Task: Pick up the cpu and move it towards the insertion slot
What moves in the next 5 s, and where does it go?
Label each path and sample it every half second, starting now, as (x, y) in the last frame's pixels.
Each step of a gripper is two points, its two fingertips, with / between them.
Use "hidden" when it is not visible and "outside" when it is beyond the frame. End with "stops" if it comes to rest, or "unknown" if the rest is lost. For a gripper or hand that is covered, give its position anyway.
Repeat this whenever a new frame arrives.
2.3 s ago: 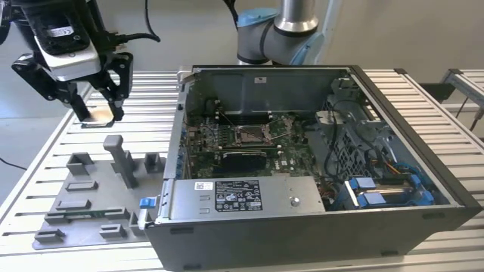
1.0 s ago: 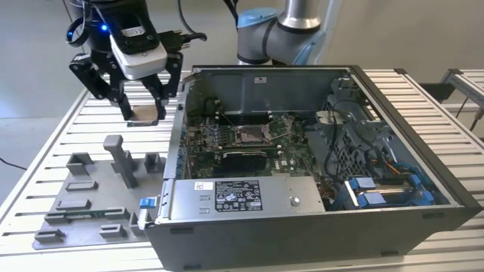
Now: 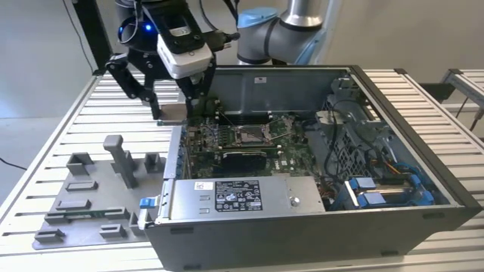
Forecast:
square silver cpu: (173, 113) (187, 113) (201, 113) (215, 113) (229, 112) (242, 112) (255, 111) (270, 111) (284, 110) (295, 110) (298, 110)
black two-finger gripper: (157, 117)/(190, 116) (171, 117)/(204, 116) (185, 117)/(218, 116) (198, 116)/(231, 116) (212, 116)/(245, 115) (226, 116)/(258, 115) (238, 116)/(271, 114) (254, 115)/(286, 114) (268, 115)/(299, 113) (279, 115)/(310, 113) (282, 114)/(313, 113)

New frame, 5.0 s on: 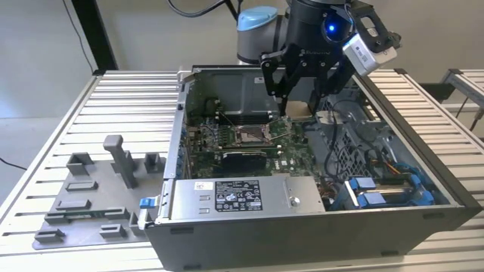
square silver cpu: (298, 110) (298, 110) (297, 110) (296, 107) (292, 99) (288, 92) (284, 86) (276, 81) (268, 79) (265, 77) (263, 74)
black two-finger gripper: (282, 114)/(313, 113) (282, 114)/(313, 113) (282, 113)/(313, 113) (280, 110)/(311, 110) (277, 103)/(306, 102) (274, 96)/(302, 95) (270, 89)/(296, 88) (263, 85)/(289, 84) (255, 83)/(281, 82) (252, 80)/(278, 80) (251, 78)/(276, 77)

